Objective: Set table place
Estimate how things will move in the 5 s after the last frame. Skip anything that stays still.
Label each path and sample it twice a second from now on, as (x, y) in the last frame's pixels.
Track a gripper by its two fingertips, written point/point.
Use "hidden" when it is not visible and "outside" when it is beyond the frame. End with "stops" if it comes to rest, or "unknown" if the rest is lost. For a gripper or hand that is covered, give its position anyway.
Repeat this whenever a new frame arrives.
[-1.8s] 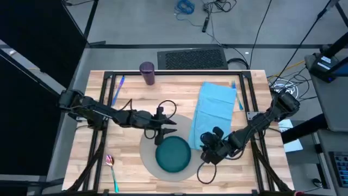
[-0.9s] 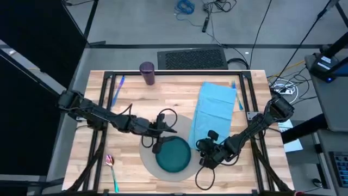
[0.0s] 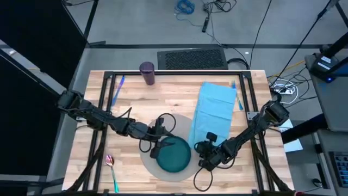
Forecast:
left gripper: (176, 137)/(175, 144) (177, 138)/(177, 145) (179, 139)/(178, 146) (180, 142)/(179, 149) (181, 143)/(179, 150) (180, 144)/(179, 150) (180, 144)/(179, 150) (180, 145)/(178, 153) stops
right gripper: (197, 152)/(200, 145) (196, 151)/(199, 146) (196, 150)/(198, 146) (197, 149)/(198, 146) (202, 149)/(203, 146) (207, 149)/(209, 147) (206, 152)/(208, 149) (204, 154)/(206, 151) (201, 157)/(204, 151) stops

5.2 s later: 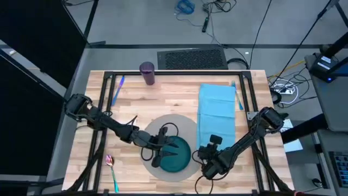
left gripper: (179, 148)/(178, 155) (179, 148)/(178, 155) (179, 148)/(178, 155) (179, 148)/(178, 155) (179, 148)/(178, 155) (179, 148)/(178, 155) (181, 151)/(180, 158) (184, 156)/(182, 163) (186, 160)/(184, 167) (189, 143)/(187, 150) (192, 122)/(190, 128)
right gripper: (199, 155)/(202, 149) (204, 150)/(207, 145) (208, 148)/(212, 145) (206, 149)/(209, 146) (200, 151)/(203, 148) (195, 152)/(197, 149) (203, 153)/(206, 150) (214, 155)/(218, 151) (222, 159)/(227, 154) (222, 147)/(227, 142) (223, 129)/(226, 124)

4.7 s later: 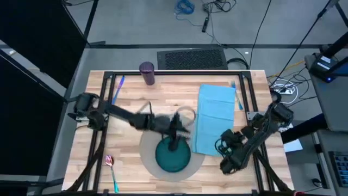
left gripper: (190, 132)/(189, 139) (193, 115)/(191, 121) (197, 97)/(193, 102) (199, 84)/(195, 89) (200, 88)/(195, 92) (200, 89)/(195, 93) (200, 89)/(195, 93) (199, 87)/(194, 91) (194, 84)/(189, 89) (187, 81)/(182, 85) (186, 84)/(180, 88)
right gripper: (221, 139)/(226, 134) (224, 122)/(227, 117) (227, 106)/(228, 99) (229, 92)/(228, 85) (226, 92)/(225, 86) (224, 93)/(222, 87) (219, 94)/(218, 90) (216, 92)/(214, 88) (215, 88)/(214, 83) (216, 87)/(214, 81) (215, 93)/(212, 87)

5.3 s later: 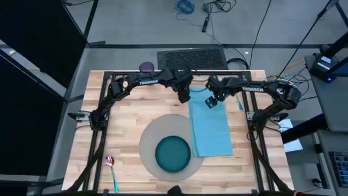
light blue cloth napkin: (210, 122) (210, 122) (204, 118) stops
left gripper: (186, 87)/(180, 90) (186, 89)/(180, 91) (185, 88)/(179, 91) (184, 83)/(178, 87) (182, 82)/(177, 86) (182, 82)/(176, 86) (180, 80)/(175, 85) stops
right gripper: (214, 98)/(211, 91) (209, 105)/(207, 99) (203, 101)/(201, 98) (204, 102)/(202, 98) (205, 101)/(202, 96) (206, 100)/(203, 94) (206, 100)/(203, 94) (206, 100)/(203, 93) (204, 98)/(201, 92) (202, 100)/(200, 94) (199, 99)/(197, 95)

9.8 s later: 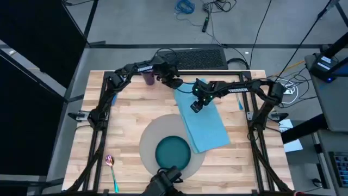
right gripper: (198, 100)/(197, 95) (202, 101)/(200, 95) (205, 103)/(204, 97) (206, 106)/(205, 100) (204, 104)/(203, 100) (203, 103)/(202, 100) (202, 101)/(201, 96) (200, 93)/(198, 88) (200, 86)/(198, 80) (201, 81)/(198, 76) (200, 82)/(197, 76)

